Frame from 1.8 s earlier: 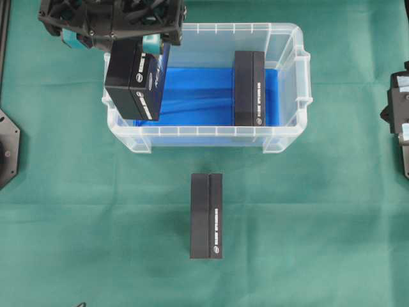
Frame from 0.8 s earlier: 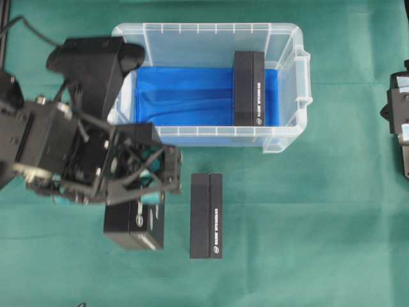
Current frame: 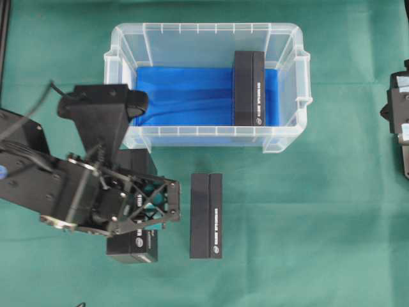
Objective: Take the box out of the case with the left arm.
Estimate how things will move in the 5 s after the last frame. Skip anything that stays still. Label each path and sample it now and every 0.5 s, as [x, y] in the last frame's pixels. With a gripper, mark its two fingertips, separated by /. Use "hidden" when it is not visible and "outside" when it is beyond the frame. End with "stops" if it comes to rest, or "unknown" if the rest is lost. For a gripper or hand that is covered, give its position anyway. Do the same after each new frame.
black RealSense box: [133, 206] [136, 210] [137, 211] stops
left gripper: [82, 221]/[154, 223] [93, 225]/[157, 228] [93, 228]/[160, 230] [93, 232]/[164, 232] [81, 230]/[154, 231] [51, 222]/[125, 224] [21, 214]/[96, 218] [2, 184]/[75, 188] [0, 113]/[61, 117] [2, 80]/[66, 81] [46, 77]/[117, 78]

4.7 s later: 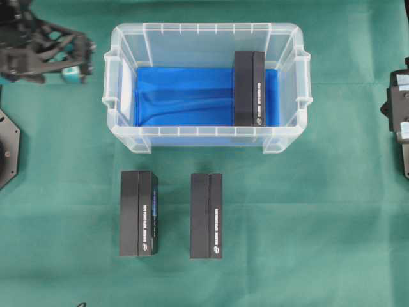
left gripper: [3, 77]/[73, 77] [74, 77]/[145, 79] [145, 77]/[218, 82] [200, 77]/[275, 84] [217, 75]/[291, 79] [216, 75]/[291, 81] [214, 76]/[288, 84] [212, 77]/[285, 86] [212, 82]/[283, 90] [210, 94]/[277, 101] [210, 92]/[277, 99]

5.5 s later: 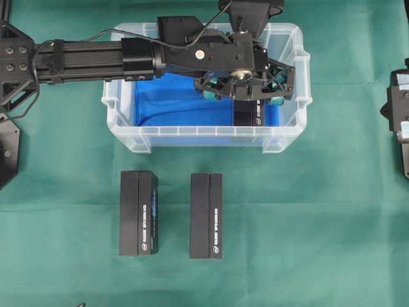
black RealSense box: [249, 90] [249, 90] [248, 90] [248, 89] [246, 85] [252, 81] stops
left gripper: [210, 97]/[276, 102] [210, 99]/[275, 104] [216, 100]/[272, 104] [216, 99]/[273, 103] [211, 90]/[272, 93] [212, 80]/[280, 81] [209, 70]/[284, 70] [206, 68]/[283, 67] [203, 65]/[282, 64] stops

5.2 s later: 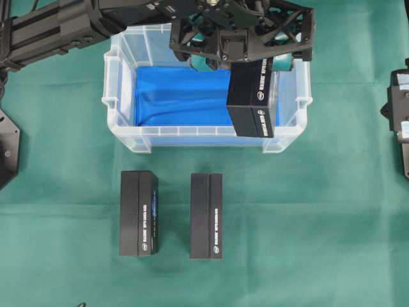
black RealSense box: [253, 81] [255, 110] [257, 157] [254, 196] [255, 199] [257, 201] [247, 217] [253, 215] [253, 216] [256, 222] [256, 225]
left gripper: [202, 66]/[281, 65] [202, 97]/[284, 99] [200, 151]/[286, 158] [194, 201]/[281, 210] [196, 207]/[282, 215] [211, 214]/[285, 220] [213, 225]/[274, 229] [218, 226]/[278, 228] [218, 226]/[278, 229] [214, 232]/[281, 236] [209, 235]/[284, 241]

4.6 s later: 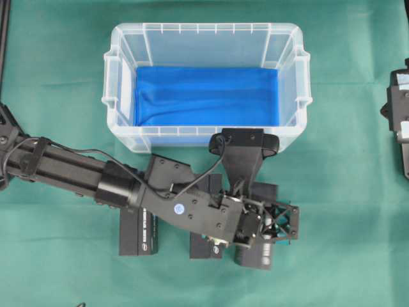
left gripper: [210, 235]/[282, 240] [208, 235]/[284, 241] [212, 224]/[296, 230] [193, 223]/[279, 228] [105, 221]/[187, 226] [16, 192]/[93, 198] [10, 158]/[68, 163] [3, 123]/[43, 128] [0, 83]/[28, 86] [0, 64]/[26, 67] [0, 62]/[31, 65]

